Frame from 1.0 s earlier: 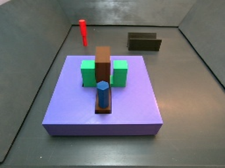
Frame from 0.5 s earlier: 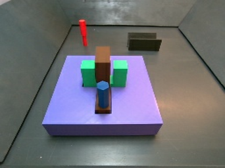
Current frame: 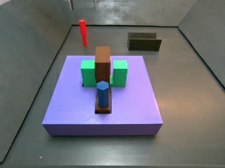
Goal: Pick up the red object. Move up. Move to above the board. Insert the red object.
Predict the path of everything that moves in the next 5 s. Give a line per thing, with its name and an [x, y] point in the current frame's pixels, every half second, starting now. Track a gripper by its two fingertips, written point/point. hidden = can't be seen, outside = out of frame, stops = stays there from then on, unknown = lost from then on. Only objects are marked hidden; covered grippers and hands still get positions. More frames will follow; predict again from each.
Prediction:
red peg: [83, 33] [83, 33] [83, 33] [82, 32] [80, 31] [80, 29] [80, 26] [78, 15] [75, 0] hidden hidden
gripper: [96, 8]/[73, 9] [91, 19]/[69, 19] [91, 26]/[70, 25] [87, 29]/[74, 28] [84, 29]/[75, 28] [84, 29]/[75, 29] [84, 28]/[75, 28] [83, 14]/[73, 14] outside outside outside

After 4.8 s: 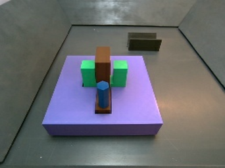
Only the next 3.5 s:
red peg: hidden hidden hidden hidden hidden [105, 40] [107, 45] [107, 51]
gripper: outside outside outside outside [113, 27]/[98, 25] [112, 38]/[98, 36] [116, 42]/[101, 40] [115, 49]/[101, 47]

